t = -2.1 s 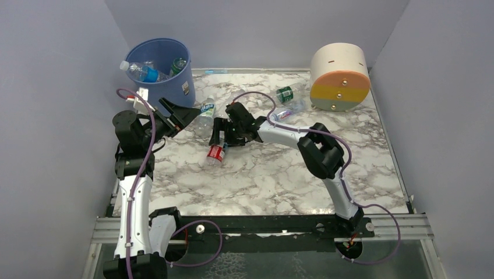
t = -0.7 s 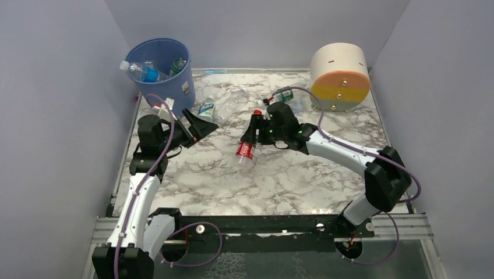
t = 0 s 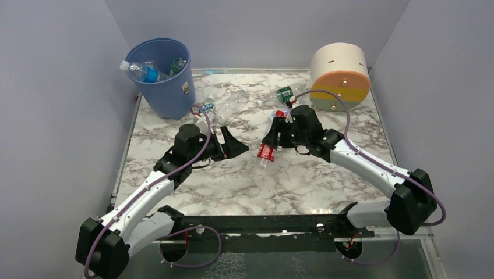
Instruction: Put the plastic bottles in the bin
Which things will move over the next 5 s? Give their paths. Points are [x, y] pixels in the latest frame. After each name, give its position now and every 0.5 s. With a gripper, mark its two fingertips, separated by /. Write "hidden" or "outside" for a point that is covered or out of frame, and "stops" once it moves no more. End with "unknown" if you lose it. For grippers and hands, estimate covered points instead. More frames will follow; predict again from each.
red-label plastic bottle: [272, 139] [267, 137] [261, 137] [258, 139] [257, 136] [257, 135] [256, 134] [256, 133] [256, 130] [256, 128] [259, 120]
robot's left gripper: [235, 150]/[249, 148] [241, 152]/[255, 152] [245, 153]/[259, 155] [248, 156]/[262, 160] [252, 157]/[264, 160] [253, 156]/[264, 158] [254, 156]/[264, 158] [254, 156]/[264, 158] [253, 155]/[264, 157] [254, 153]/[264, 155] [257, 144]/[268, 147]
robot's right gripper: [264, 141]/[276, 141] [263, 141]/[275, 141] [254, 141]/[264, 139] [251, 143]/[260, 141] [249, 142]/[258, 140] [249, 140]/[258, 138] [247, 140]/[259, 138] [248, 138]/[262, 136] [253, 134]/[270, 133] [265, 123]/[283, 122] [267, 129]/[286, 129]

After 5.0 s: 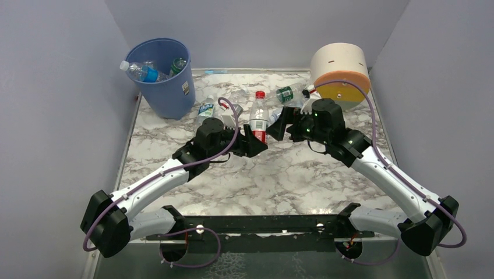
red-label plastic bottle: [259, 120] [260, 120] [263, 106] [239, 61] [206, 33] [166, 31] [166, 39] [168, 54] [158, 65] stops
robot's left gripper: [257, 144]/[268, 147] [257, 144]/[268, 147] [262, 131]/[274, 134] [240, 77]/[254, 78] [202, 53]/[215, 50] [164, 46]/[175, 40] [163, 55]/[174, 48] [160, 60]/[173, 51] [149, 61]/[165, 52] [202, 125]/[214, 117] [218, 143]/[231, 138]
robot's right gripper: [267, 129]/[286, 129] [267, 130]/[285, 130] [267, 125]/[285, 125] [266, 134]/[284, 134] [267, 141]/[285, 140] [267, 144]/[284, 143] [266, 145]/[283, 144] [266, 145]/[283, 145] [264, 146]/[282, 146] [261, 145]/[278, 145] [260, 135]/[278, 137]

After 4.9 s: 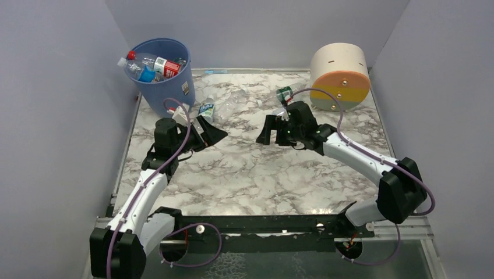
clear bottle with purple lettering: [288, 113] [288, 113] [288, 113] [287, 113] [287, 113] [287, 116] [288, 123] [289, 131] [285, 128] [269, 129] [252, 133]
robot's left gripper: [215, 139]/[228, 133] [221, 140]/[233, 136] [222, 141]/[234, 136] [222, 139]/[234, 135] [221, 137]/[234, 133] [221, 136]/[233, 132] [219, 137]/[232, 134] [220, 135]/[232, 132] [226, 136]/[236, 131] [230, 131]/[236, 123] [231, 132]/[237, 124]
robot's right gripper: [258, 140]/[276, 141] [277, 117]/[294, 125] [279, 114]/[294, 124] [279, 104]/[293, 117] [276, 107]/[290, 119] [277, 105]/[291, 116] [278, 110]/[288, 117] [282, 127]/[293, 132] [281, 127]/[291, 130] [266, 135]/[275, 134] [247, 139]/[255, 135]

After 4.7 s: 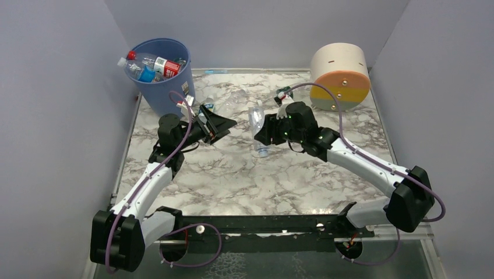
clear bottle with purple lettering: [259, 131] [248, 134] [237, 138] [235, 138] [235, 136] [233, 127] [228, 107] [218, 85] [191, 58] [170, 45] [162, 40]
robot's left gripper: [231, 130]/[237, 122] [231, 132]/[237, 124] [231, 132]/[237, 125] [231, 132]/[236, 127] [230, 131]/[235, 127] [229, 128]/[235, 123] [228, 106]/[235, 102] [210, 76]/[217, 72] [180, 52]/[186, 46] [159, 39]/[163, 32] [148, 33]/[155, 27]
robot's right gripper: [256, 136]/[264, 134] [242, 141]/[250, 137] [234, 144]/[242, 139] [232, 145]/[242, 139] [234, 145]/[247, 137] [244, 132]/[260, 124] [250, 132]/[267, 124] [253, 137]/[271, 131] [254, 140]/[271, 134] [254, 146]/[271, 139] [253, 148]/[269, 141]

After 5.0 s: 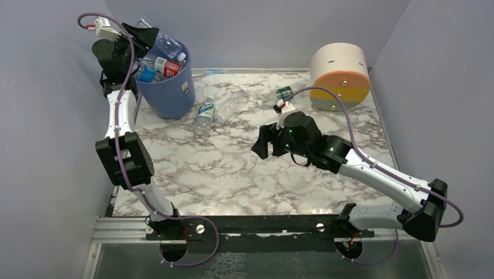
clear bottle with purple lettering: [162, 40] [162, 41] [162, 42] [162, 45] [160, 50] stops
robot's left gripper: [149, 34]/[156, 28] [140, 29]/[149, 23] [147, 31]/[156, 26] [144, 36]/[159, 28] [144, 41]/[159, 32] [140, 42]/[157, 33] [171, 93]/[184, 84] [216, 130]/[228, 126] [228, 140]/[241, 137] [231, 142]/[244, 138] [232, 142]/[245, 139]
robot's right gripper: [253, 147]/[270, 141] [252, 149]/[269, 142] [253, 150]/[270, 144] [252, 151]/[269, 144] [252, 151]/[269, 144] [249, 147]/[267, 141] [258, 128]/[279, 128] [256, 109]/[276, 112] [270, 96]/[287, 104] [273, 94]/[289, 105] [273, 91]/[287, 106]

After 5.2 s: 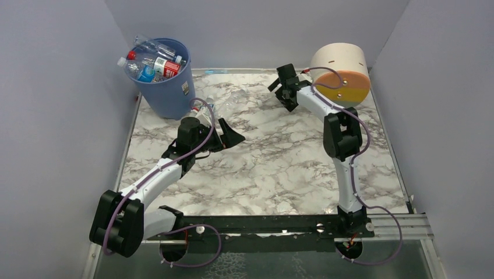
dark-green-label plastic bottle: [285, 95] [284, 97] [283, 98] [283, 100] [280, 107] [277, 113] [268, 120] [253, 126] [244, 130] stops
robot's left gripper: [232, 142]/[245, 138] [233, 143]/[246, 139] [233, 143]/[247, 139] [235, 141]/[248, 138] [235, 134]/[248, 132] [236, 133]/[247, 129] [240, 130]/[249, 124] stops
robot's right gripper: [273, 91]/[285, 105] [273, 88]/[286, 102] [273, 92]/[286, 104] [273, 100]/[283, 107] [263, 112]/[275, 116] [269, 123]/[282, 124] [260, 131]/[272, 127] [249, 137]/[259, 131] [241, 145]/[250, 137] stops

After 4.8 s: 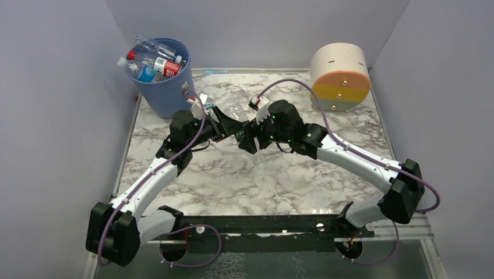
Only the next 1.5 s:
robot's right gripper: [239, 145]/[250, 136] [236, 144]/[251, 131] [241, 138]/[257, 126] [253, 126]/[273, 115]

